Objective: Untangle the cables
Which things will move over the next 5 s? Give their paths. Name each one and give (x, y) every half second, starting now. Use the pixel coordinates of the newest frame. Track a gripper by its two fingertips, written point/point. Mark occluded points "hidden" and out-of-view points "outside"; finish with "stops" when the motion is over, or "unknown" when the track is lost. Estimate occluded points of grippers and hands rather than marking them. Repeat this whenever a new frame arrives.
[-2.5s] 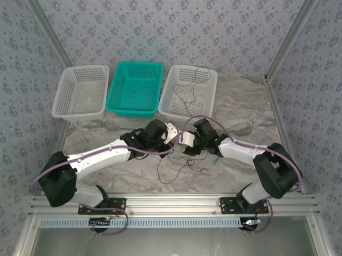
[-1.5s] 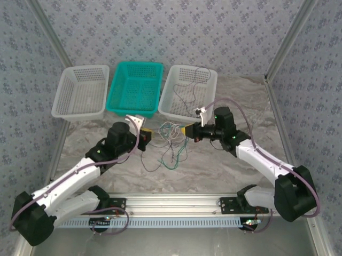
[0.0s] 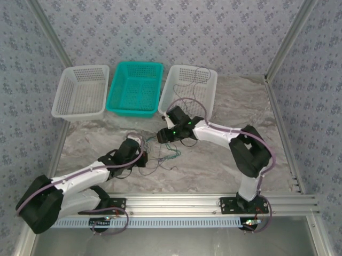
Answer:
dark purple cable: (151, 162) (149, 163) (144, 159) (139, 154) (122, 151) (143, 136) (158, 125) (167, 115) (179, 70) (194, 80) (191, 99)
dark purple cable: (164, 158) (162, 159) (178, 155) (194, 151) (215, 149) (212, 151) stops
green cable: (165, 149) (164, 150) (181, 149) (198, 148) (222, 147) (220, 151) stops
white cable: (145, 145) (144, 145) (163, 143) (182, 140) (209, 135) stops
white cable: (146, 147) (145, 147) (165, 144) (184, 142) (211, 137) stops
white cable: (150, 147) (149, 147) (168, 145) (188, 143) (214, 139) stops
robot's left gripper: (146, 156)/(146, 156) (141, 158)/(141, 158) (137, 156)/(137, 156) (112, 146)/(112, 145) (96, 136)/(96, 136) (135, 97)/(135, 97) (161, 93)/(162, 93) (153, 95)/(162, 97) (131, 101)/(146, 108) (133, 114)/(149, 120) (135, 116)/(152, 121)
robot's right gripper: (160, 138)/(168, 136) (158, 137)/(164, 135) (165, 139)/(166, 139) (204, 138)/(204, 138) (245, 142)/(245, 142) (218, 123)/(235, 129) (162, 125)/(172, 112) (164, 89)/(165, 89) (175, 30)/(175, 30) (192, 29)/(193, 29) (186, 84)/(195, 86)

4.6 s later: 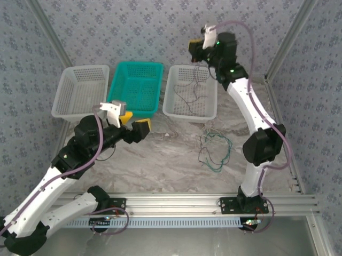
dark purple cable: (197, 85) (191, 100) stops
dark purple cable: (210, 151) (210, 151) (210, 151) (209, 151) (204, 148) (199, 146) (197, 145) (204, 145) (208, 146) (208, 148) (208, 151)
green cable: (219, 153) (219, 153) (219, 153) (217, 152) (212, 148) (206, 145) (204, 143) (213, 144) (219, 148) (219, 153) (218, 158)
white cable: (209, 135) (209, 135) (209, 135) (208, 135) (205, 136) (202, 136) (201, 137) (206, 139) (210, 143) (211, 146) (212, 149)
white cable: (210, 137) (210, 137) (210, 137) (209, 137) (206, 138) (203, 139) (202, 140) (208, 141) (213, 145) (213, 148) (213, 151)
white cable: (213, 139) (213, 139) (213, 139) (212, 139) (208, 140) (205, 141) (203, 141) (210, 142) (215, 145) (215, 149) (215, 152)
robot's left gripper: (133, 114)/(149, 120) (136, 116)/(153, 121) (147, 121)/(162, 124) (164, 132)/(179, 136) (167, 140)/(183, 141) (172, 146)/(181, 146) (182, 156)/(188, 156) (177, 151)/(177, 151) (145, 117)/(145, 117) (158, 131)/(161, 131) (152, 132)/(157, 132)
robot's right gripper: (190, 43)/(190, 43) (186, 79)/(196, 83) (219, 94)/(233, 99) (221, 138)/(234, 144) (220, 137)/(220, 138) (214, 135)/(214, 135) (214, 136)/(214, 136) (221, 138)/(221, 139) (222, 144)/(232, 149) (190, 138)/(199, 136) (181, 151)/(186, 144)

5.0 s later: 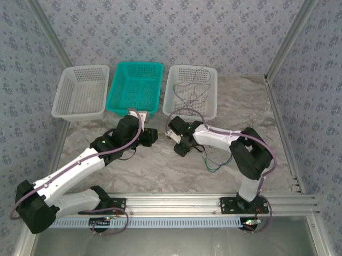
dark purple cable: (208, 151) (208, 145) (207, 140) (207, 134) (208, 129) (202, 130) (194, 132) (192, 131) (188, 126) (153, 127) (137, 110)
green cable: (218, 158) (218, 157) (218, 156) (219, 155) (218, 155) (213, 153) (198, 144) (197, 141) (195, 130) (212, 135) (219, 138)
white cable: (212, 149) (212, 148) (213, 148) (213, 147) (213, 147) (210, 147) (201, 141) (198, 140) (193, 135) (209, 130) (214, 132)
white cable: (213, 151) (214, 151) (214, 150) (214, 150) (214, 150) (211, 149) (203, 143) (199, 142) (195, 137) (210, 133) (216, 134)
white cable: (215, 152) (215, 152) (215, 151) (215, 151) (215, 151) (213, 150) (204, 143) (200, 142) (196, 138) (212, 134) (218, 136)
robot's left gripper: (152, 132)/(156, 132) (151, 132)/(156, 133) (149, 133)/(156, 133) (166, 134)/(177, 136) (207, 128)/(220, 137) (211, 119)/(212, 119) (203, 109)/(203, 109) (201, 111)/(201, 111) (192, 107)/(192, 108) (145, 98)/(145, 98) (125, 93)/(125, 93)
robot's right gripper: (181, 151)/(186, 144) (180, 151)/(183, 146) (183, 134)/(183, 134) (197, 88)/(197, 88) (193, 85)/(193, 85) (226, 86)/(226, 86) (213, 113)/(226, 118) (191, 138)/(204, 137) (200, 139)/(200, 139) (219, 144)/(219, 145) (226, 151)/(229, 153)

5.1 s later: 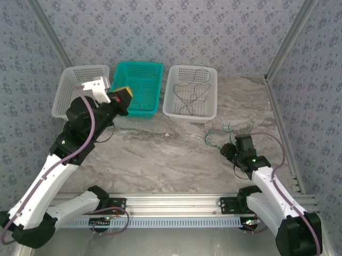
dark purple cable: (135, 106) (154, 83) (169, 90) (184, 98) (196, 103) stops
green cable: (219, 138) (220, 138) (220, 138) (220, 138) (222, 136) (226, 125) (224, 118) (201, 126) (196, 133) (210, 135) (222, 147)
white cable: (215, 133) (215, 133) (216, 133) (217, 133) (218, 132) (223, 123) (220, 117) (195, 124) (183, 127) (160, 118) (120, 110)
white cable: (216, 134) (217, 135) (218, 135) (218, 135) (220, 133) (224, 126) (222, 122) (198, 130) (191, 135) (204, 137) (218, 141)
white cable: (218, 136) (219, 137) (219, 137) (219, 137) (221, 135) (226, 129) (225, 125) (202, 133) (196, 137) (209, 139) (221, 145)
robot's left gripper: (128, 88)/(129, 88) (160, 62)/(161, 62) (188, 59)/(189, 59) (192, 86)/(203, 87) (181, 87)/(194, 93) (176, 107)/(190, 114) (174, 107)/(189, 114) (170, 109)/(183, 124) (175, 121)/(175, 121) (134, 106)/(135, 106) (107, 92)/(107, 92)
robot's right gripper: (224, 149)/(232, 155) (229, 133)/(240, 141) (229, 135)/(240, 144) (229, 135)/(241, 145) (233, 138)/(244, 149) (239, 139)/(239, 139) (239, 117)/(239, 117) (207, 121)/(207, 121) (203, 123)/(203, 123) (220, 132)/(220, 132) (236, 147)/(237, 148)

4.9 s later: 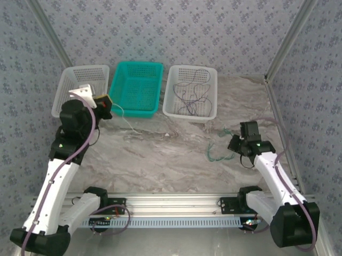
green cable: (222, 147) (222, 147) (222, 146) (220, 142) (212, 133) (199, 129) (193, 138) (199, 151) (210, 152) (216, 148) (215, 148)
white cable: (119, 115) (125, 94) (134, 81) (143, 93) stops
white cable: (217, 141) (218, 141) (218, 140) (217, 137) (207, 132) (192, 132) (184, 131) (176, 125) (142, 116) (107, 101) (125, 85)
white cable: (221, 145) (221, 144) (221, 144) (220, 141) (212, 135) (200, 135) (196, 141) (200, 147) (210, 150) (220, 151) (220, 151)
robot's left gripper: (108, 96)/(108, 96) (108, 69)/(109, 69) (123, 67)/(123, 67) (123, 70)/(132, 68) (152, 95)/(161, 99) (174, 113)/(180, 119) (188, 120)/(188, 120) (176, 107)/(177, 108) (143, 96)/(144, 96) (100, 94)/(101, 94) (115, 67)/(116, 66)
robot's right gripper: (234, 144)/(235, 144) (235, 146)/(236, 146) (235, 145)/(235, 145) (234, 144)/(235, 144) (229, 127)/(229, 127) (210, 125)/(210, 125) (206, 124)/(206, 124) (209, 162)/(211, 163) (225, 157)/(227, 158) (232, 154)/(234, 155) (229, 149)/(234, 154)

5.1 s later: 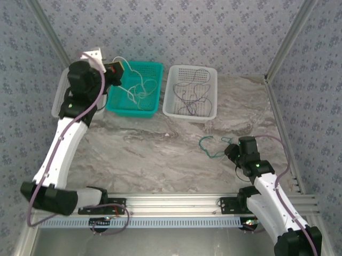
green cable: (215, 148) (215, 148) (215, 148) (215, 148) (215, 148) (213, 146) (206, 142) (201, 141) stops
white cable: (128, 82) (131, 88) (134, 95) (136, 100) stops
white cable: (220, 151) (220, 151) (220, 151) (220, 151) (220, 151) (217, 147) (210, 140) (205, 136) (203, 134) (186, 115) (155, 89)
robot's left gripper: (119, 63)/(120, 63) (125, 65)/(126, 65) (120, 75)/(127, 72) (138, 86)/(146, 87) (147, 105)/(155, 106) (150, 106)/(158, 108) (167, 123)/(178, 129) (185, 134)/(195, 144) (206, 138)/(207, 139) (196, 122)/(196, 122) (151, 71)/(152, 71)
robot's right gripper: (229, 149)/(234, 154) (229, 148)/(235, 154) (230, 149)/(237, 154) (230, 146)/(237, 153) (228, 148)/(232, 152) (230, 155)/(230, 155) (218, 137)/(218, 137) (208, 128)/(208, 128) (203, 128)/(203, 128) (214, 124)/(221, 128) (219, 128)/(227, 132)

